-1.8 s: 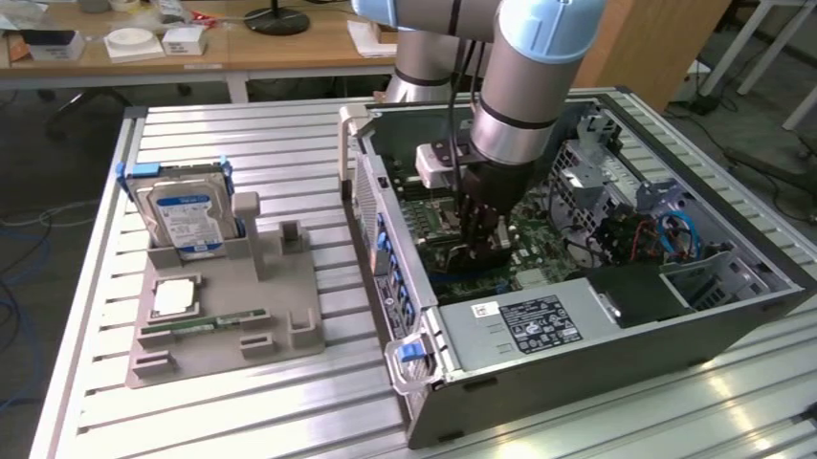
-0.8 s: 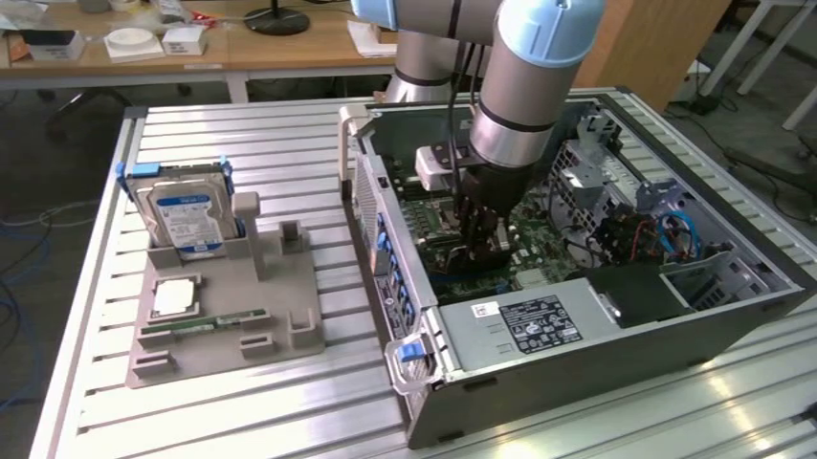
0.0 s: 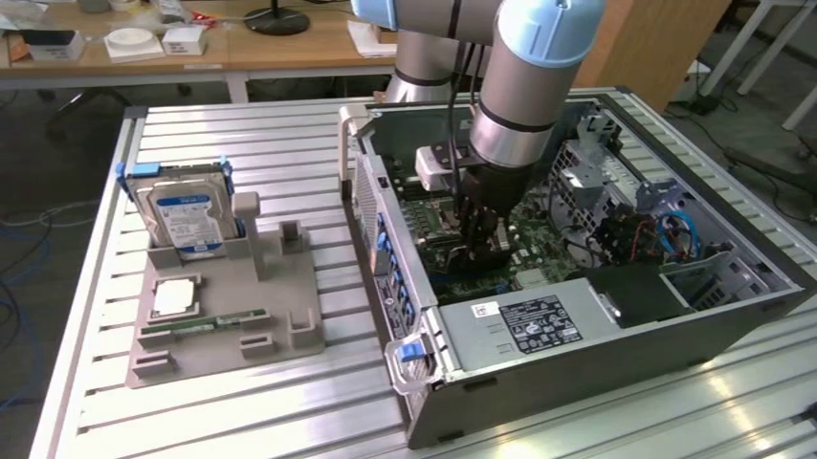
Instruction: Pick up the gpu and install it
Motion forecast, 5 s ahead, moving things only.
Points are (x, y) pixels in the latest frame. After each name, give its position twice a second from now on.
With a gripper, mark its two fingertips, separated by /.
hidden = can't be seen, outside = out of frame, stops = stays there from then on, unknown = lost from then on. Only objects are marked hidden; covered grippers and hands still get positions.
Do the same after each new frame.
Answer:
black robot gripper: (474, 258)/(471, 251) (474, 258)/(471, 251) (474, 259)/(470, 250) (475, 260)/(470, 250) (476, 256)/(470, 245) (477, 252)/(470, 240) (477, 246)/(471, 235) (477, 242)/(473, 235) stops

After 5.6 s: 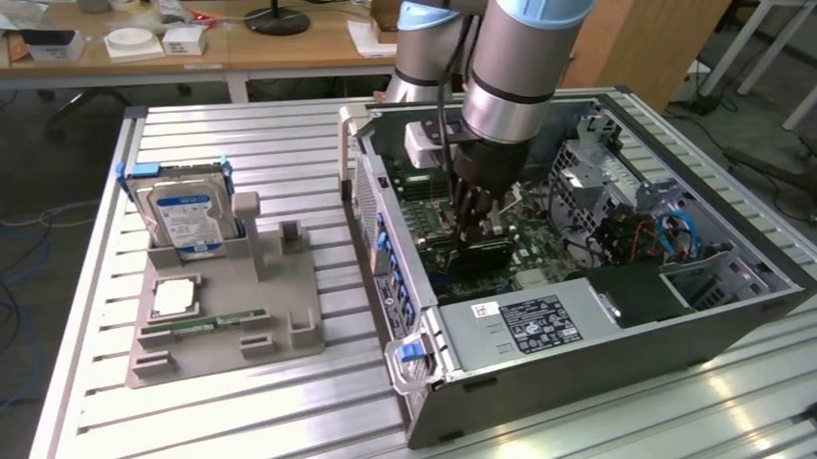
black robot gripper: (465, 241)/(462, 237) (458, 243)/(456, 239) (454, 244)/(451, 240) (452, 245)/(449, 241) (452, 246)/(449, 242) (451, 246)/(448, 242) (449, 246)/(447, 242) (440, 247)/(437, 243) stops

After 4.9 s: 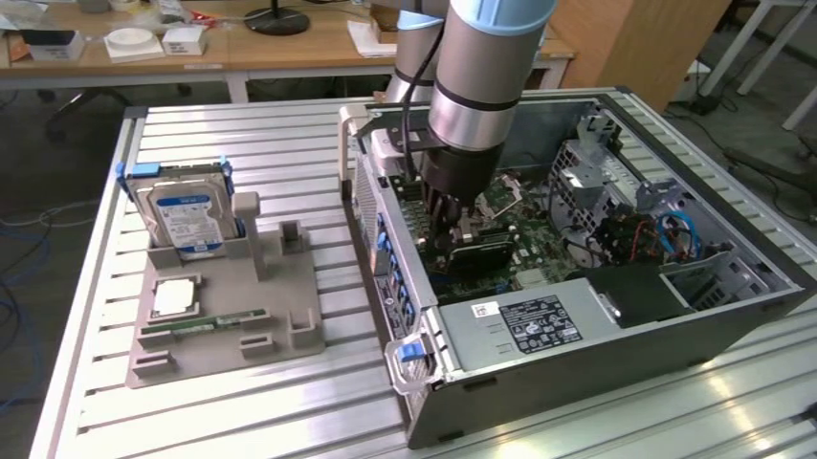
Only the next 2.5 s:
black robot gripper: (438, 250)/(435, 246) (438, 249)/(435, 245) (439, 242)/(436, 238) (438, 238)/(435, 234) (436, 234)/(433, 230) (434, 231)/(431, 227)

